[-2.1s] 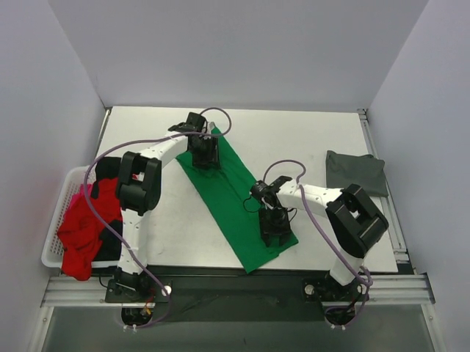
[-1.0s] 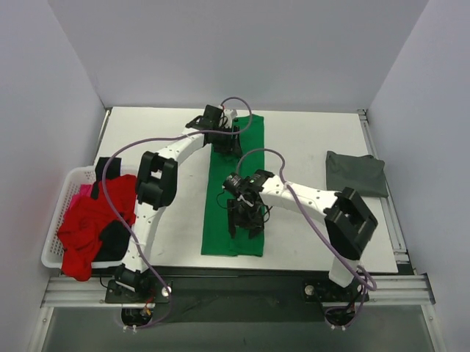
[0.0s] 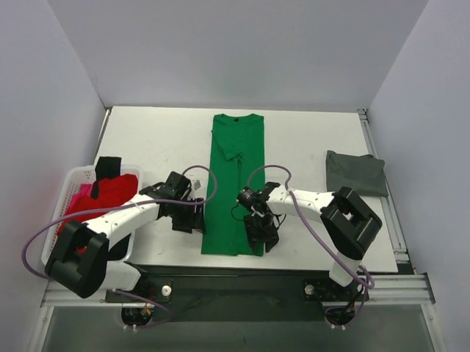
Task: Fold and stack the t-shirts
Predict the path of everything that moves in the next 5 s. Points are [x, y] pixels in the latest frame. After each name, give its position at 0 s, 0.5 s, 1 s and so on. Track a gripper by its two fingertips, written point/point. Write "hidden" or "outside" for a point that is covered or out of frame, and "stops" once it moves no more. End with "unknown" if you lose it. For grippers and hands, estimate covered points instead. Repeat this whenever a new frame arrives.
robot's left gripper: [192, 232]/[205, 231] [193, 244]/[206, 243] [202, 249]/[209, 248] [208, 255]/[208, 255] [208, 255]/[208, 255] [208, 256]/[208, 256] [208, 256]/[208, 256] [208, 256]/[208, 256] [207, 257]/[207, 257] [201, 255]/[201, 255] [198, 257]/[198, 257]
robot's right gripper: [254, 252]/[266, 251] [256, 253]/[265, 252] [257, 255]/[267, 253] [265, 255]/[272, 254] [270, 255]/[279, 255] [263, 249]/[274, 249] [268, 255]/[275, 255] [270, 256]/[273, 256] [269, 258]/[272, 258] stops

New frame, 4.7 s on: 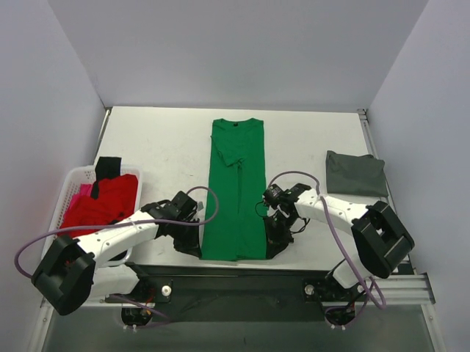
green t-shirt: [236, 191] [236, 196] [236, 189] [236, 183] [238, 180] [239, 177] [239, 174] stops
robot's left gripper: [200, 255]/[200, 255] [196, 254]/[196, 254] [198, 232]/[198, 232] [203, 206]/[203, 206] [211, 185]/[211, 185] [212, 177]/[212, 177] [209, 176]/[213, 174] [205, 183]/[213, 179] [205, 208]/[214, 206] stops
robot's right gripper: [267, 256]/[270, 256] [267, 262]/[270, 262] [264, 238]/[267, 239] [261, 212]/[263, 212] [263, 189]/[266, 190] [267, 182]/[269, 182] [262, 172]/[271, 174] [262, 173]/[274, 176] [267, 202]/[278, 205] [267, 210]/[276, 212] [267, 215]/[272, 216]

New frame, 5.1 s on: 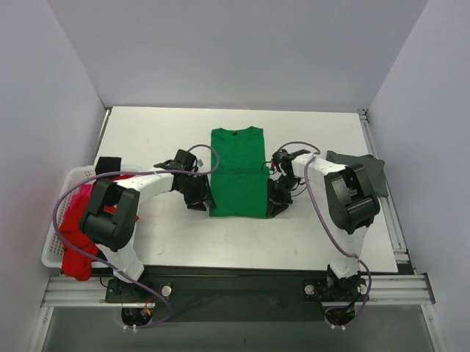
green t-shirt: [239, 173] [239, 174] [238, 174] [239, 176] [240, 177] [240, 180] [237, 192] [236, 206] [237, 209] [239, 208] [239, 204]
robot's left gripper: [206, 209]/[215, 206] [208, 213]/[215, 211] [211, 215]/[215, 214] [214, 216]/[214, 216] [212, 217]/[212, 217] [210, 218]/[210, 218] [204, 222]/[204, 222] [199, 229]/[199, 229] [205, 220]/[205, 220] [206, 205]/[206, 205] [205, 197]/[205, 197]
robot's right gripper: [267, 215]/[272, 216] [267, 215]/[271, 216] [267, 215]/[271, 216] [268, 217]/[271, 217] [272, 218]/[274, 218] [273, 217]/[275, 217] [273, 225]/[276, 225] [279, 233]/[281, 233] [279, 209]/[281, 209] [273, 188]/[275, 189] [266, 178]/[269, 178]

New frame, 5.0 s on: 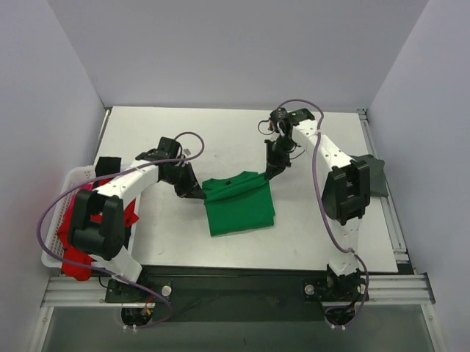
green t-shirt: [239, 204] [236, 199] [236, 199] [236, 199] [236, 199] [236, 199] [235, 199] [238, 199] [271, 197] [309, 188] [330, 175]
robot's left gripper: [205, 197]/[205, 197] [197, 190]/[203, 185] [199, 184]/[210, 178] [199, 197]/[211, 192] [201, 205]/[210, 201] [207, 204]/[208, 204] [208, 205]/[209, 204] [205, 203]/[213, 199] [199, 201]/[208, 197] [199, 204]/[208, 199] [200, 206]/[208, 202]
robot's right gripper: [267, 178]/[269, 179] [256, 168]/[269, 171] [257, 175]/[274, 179] [256, 190]/[273, 195] [256, 189]/[273, 195] [249, 189]/[264, 197] [241, 193]/[253, 198] [251, 196]/[254, 198] [282, 190]/[286, 190] [318, 180]/[323, 180] [329, 165]/[334, 165]

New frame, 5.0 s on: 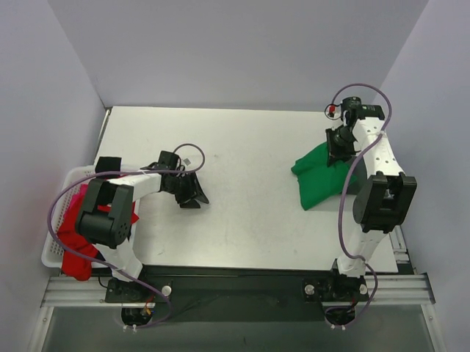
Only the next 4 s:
green t-shirt: [330, 175] [341, 167] [346, 164] [349, 165] [351, 167] [353, 169] [356, 172] stops
robot's left gripper: [200, 206]/[208, 202] [201, 208]/[208, 203] [201, 209]/[208, 204] [199, 210]/[207, 206] [197, 209]/[205, 204] [194, 208]/[203, 204] [189, 194]/[198, 190] [181, 187]/[191, 183] [166, 183]/[178, 179]
robot's right gripper: [330, 165]/[334, 165] [340, 156]/[345, 157] [346, 153]/[351, 154] [353, 155]/[357, 156] [359, 158]/[363, 159] [362, 159]/[386, 162] [354, 160]/[385, 164] [302, 179]/[332, 181] [284, 202]/[312, 205]

